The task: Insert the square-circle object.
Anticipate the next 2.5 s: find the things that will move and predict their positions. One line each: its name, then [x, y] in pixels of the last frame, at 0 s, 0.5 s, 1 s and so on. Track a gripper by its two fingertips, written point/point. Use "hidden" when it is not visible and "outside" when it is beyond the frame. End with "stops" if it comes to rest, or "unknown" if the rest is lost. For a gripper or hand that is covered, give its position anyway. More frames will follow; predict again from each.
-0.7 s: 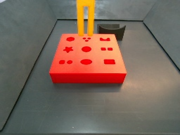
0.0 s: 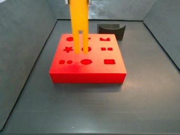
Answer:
yellow two-pronged square-circle peg: [80, 25] [70, 32] [61, 36] [61, 37] [60, 37] [60, 39]
robot gripper: [68, 4]/[89, 4] [57, 14]/[77, 13] [48, 19]/[68, 19] [48, 20]/[67, 19] [47, 20]/[66, 20] [48, 23]/[66, 22]

